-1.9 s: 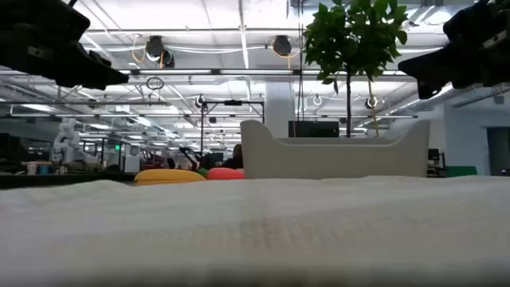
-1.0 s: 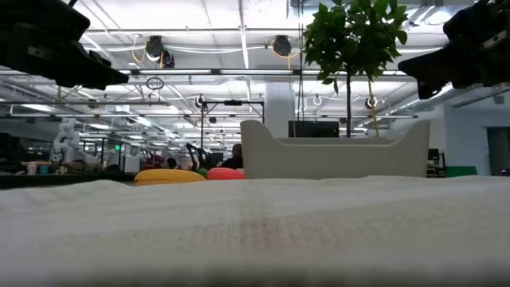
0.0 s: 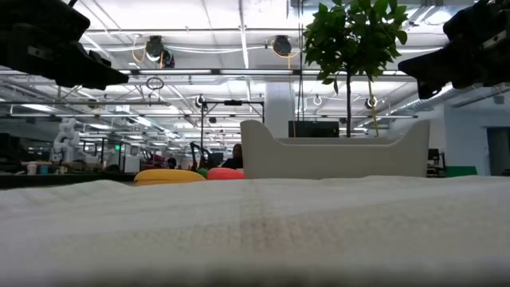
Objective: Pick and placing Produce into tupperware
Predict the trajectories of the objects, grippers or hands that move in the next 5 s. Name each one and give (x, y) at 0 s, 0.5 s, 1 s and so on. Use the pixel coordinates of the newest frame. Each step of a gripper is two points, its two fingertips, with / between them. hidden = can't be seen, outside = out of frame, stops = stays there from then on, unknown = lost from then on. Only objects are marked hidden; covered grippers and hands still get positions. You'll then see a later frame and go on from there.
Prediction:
robot's left gripper: (127, 81)/(125, 80) (127, 81)/(125, 80) (127, 81)/(125, 80) (127, 81)/(125, 80) (127, 81)/(125, 80) (127, 81)/(125, 80) (130, 71)/(128, 71) (135, 44)/(134, 43) (141, 46)/(140, 45) (154, 52)/(154, 50) (187, 46)/(187, 45)

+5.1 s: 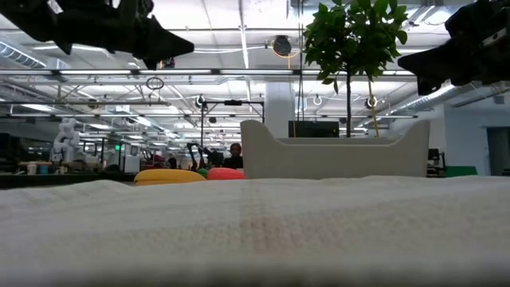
robot's left gripper: (195, 49)/(195, 48) (221, 56)/(220, 54) (232, 78)/(232, 77) (231, 94)/(230, 93) (232, 118)/(230, 117) (235, 142)/(227, 142) (232, 157)/(225, 156) (232, 172)/(222, 172) (234, 184)/(219, 188) (233, 189)/(218, 194) (231, 190)/(222, 193)

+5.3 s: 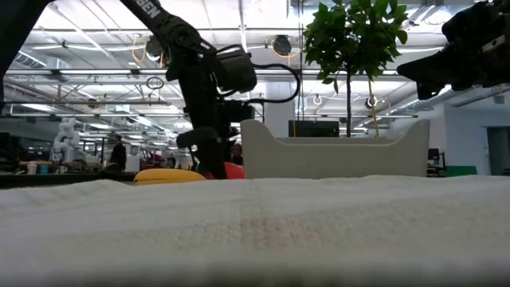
red toy vegetable with green top: (226, 172) (235, 151) (262, 109) (281, 84) (297, 75) (315, 90) (317, 116) (317, 140) (316, 151) hidden hidden
robot's left gripper: (231, 182)/(225, 186) (241, 160)/(236, 163) (270, 119)/(267, 115) (292, 93)/(288, 85) (307, 85)/(307, 81) (327, 92)/(331, 88) (328, 123)/(334, 121) (326, 150)/(332, 150) (325, 161)/(331, 163) (324, 171)/(329, 173) (323, 174)/(327, 175)

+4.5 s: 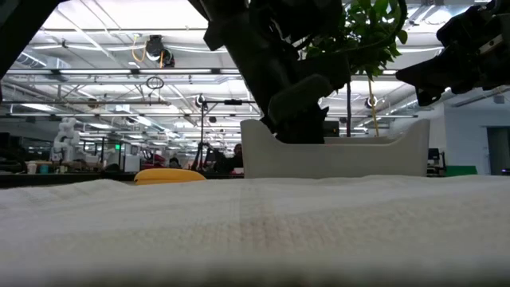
grey plastic container: (335, 156) (335, 156) (329, 156) (324, 155) (322, 155) (322, 155) (322, 155) (322, 155) (324, 155) (329, 155) (337, 154)
robot's left gripper: (323, 172)/(329, 174) (321, 174)/(326, 176) (320, 185)/(324, 187) (321, 185)/(326, 187) (314, 122)/(317, 119) (258, 114)/(258, 114) (229, 144)/(229, 144) (237, 142)/(237, 142) (245, 160)/(245, 160) (248, 166)/(248, 166) (249, 162)/(249, 162)
robot's right gripper: (397, 75)/(397, 75) (397, 75)/(397, 75) (397, 76)/(397, 76) (397, 76)/(397, 76) (397, 76)/(397, 76) (399, 76)/(399, 76) (402, 77)/(402, 77) (418, 91)/(418, 91) (428, 112)/(428, 112) (417, 130)/(417, 130) (406, 137)/(406, 137)

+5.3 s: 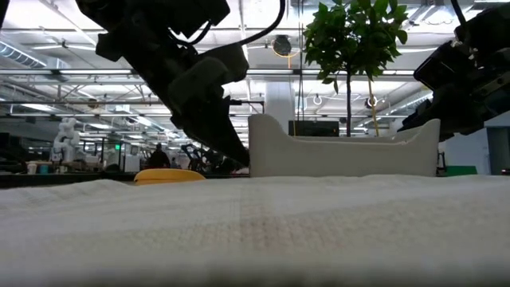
robot's left gripper: (250, 159)/(250, 159) (249, 159)/(249, 159) (248, 159)/(248, 159) (242, 164)/(242, 164) (223, 139)/(223, 139) (216, 119)/(216, 119) (207, 107)/(207, 107) (208, 46)/(208, 46) (161, 46)/(161, 46) (148, 80)/(148, 80) (144, 82)/(144, 82)
robot's right gripper: (403, 136)/(403, 136) (402, 134)/(402, 134) (400, 134)/(400, 134) (403, 139)/(403, 139) (405, 139)/(405, 139) (408, 124)/(408, 124) (407, 116)/(407, 116) (409, 99)/(409, 99) (408, 81)/(408, 81) (406, 69)/(406, 69) (407, 75)/(407, 75)

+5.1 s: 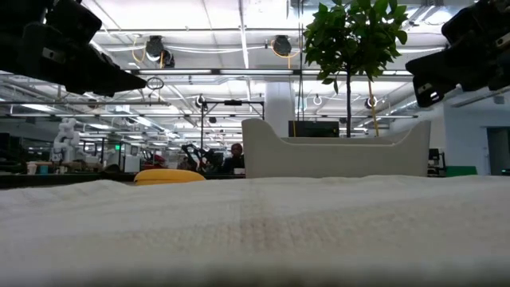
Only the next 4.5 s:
robot's left gripper: (144, 82)/(144, 82) (145, 82)/(144, 82) (145, 82)/(144, 82) (145, 82)/(144, 82) (145, 82)/(144, 82) (149, 76)/(149, 75) (161, 60)/(157, 55) (179, 67)/(174, 59) (192, 73)/(186, 63) (178, 87)/(168, 76)
robot's right gripper: (407, 74)/(407, 74) (407, 74)/(407, 74) (407, 74)/(407, 74) (408, 80)/(408, 80) (407, 81)/(407, 81) (406, 76)/(406, 76) (406, 78)/(406, 78) (407, 79)/(407, 79) (408, 83)/(408, 83) (408, 85)/(408, 85)

